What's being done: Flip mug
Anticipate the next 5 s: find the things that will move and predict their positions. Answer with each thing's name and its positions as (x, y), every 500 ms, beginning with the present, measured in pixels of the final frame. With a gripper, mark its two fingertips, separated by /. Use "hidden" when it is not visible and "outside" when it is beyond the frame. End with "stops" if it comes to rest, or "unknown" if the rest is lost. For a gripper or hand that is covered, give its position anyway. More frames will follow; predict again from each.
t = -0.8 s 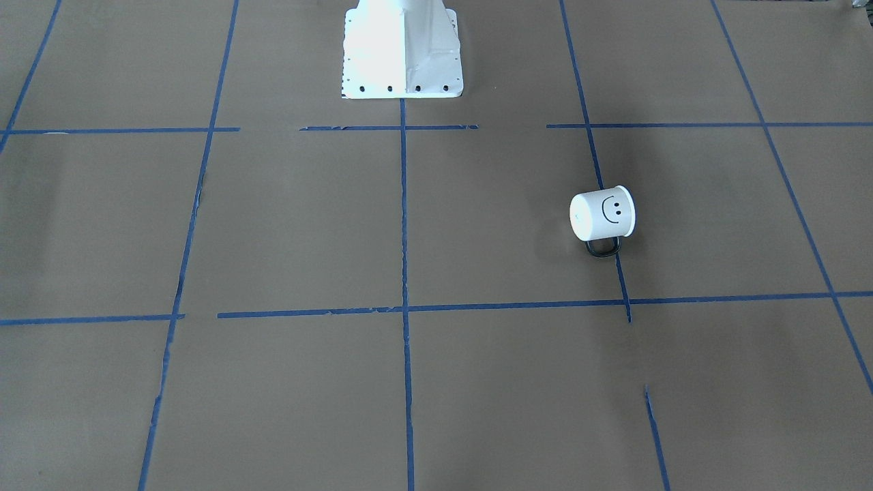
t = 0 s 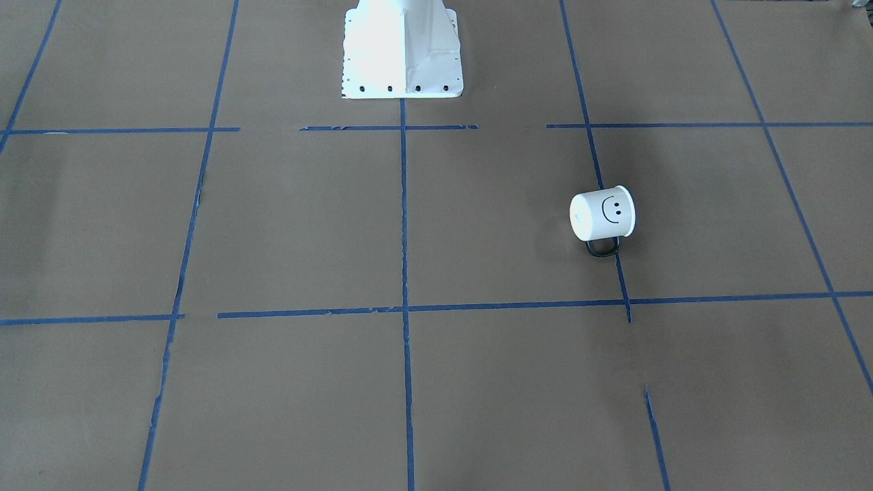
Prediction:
white smiley mug with black handle: (603, 215) (603, 215) (603, 215) (603, 215) (602, 215) (602, 215) (601, 214) (587, 210) (562, 202) (536, 201) (506, 207)
robot's left gripper: outside outside (866, 220)/(817, 215) (773, 198)/(740, 190) (686, 192)/(667, 179) (644, 206)/(633, 188) (612, 208)/(604, 192) (584, 194)/(583, 190) (561, 193)/(561, 191) (519, 184)/(518, 183) (465, 208)/(463, 209)

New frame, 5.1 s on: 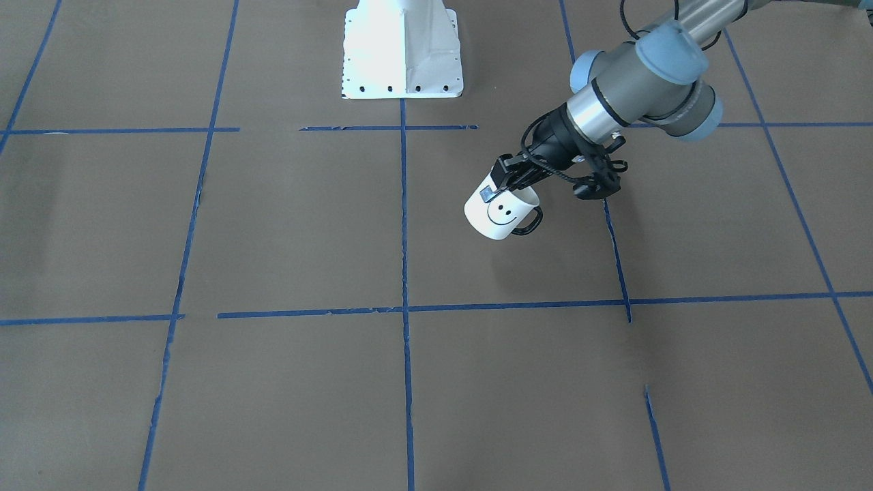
white smiley mug with black handle: (501, 209) (429, 216) (414, 212) (404, 207) stops
robot's left gripper: (454, 209)/(452, 209) (397, 218)/(393, 219) (387, 208)/(382, 210) (404, 191)/(361, 204) (528, 194)/(476, 196) (757, 230)/(699, 219) outside outside stops

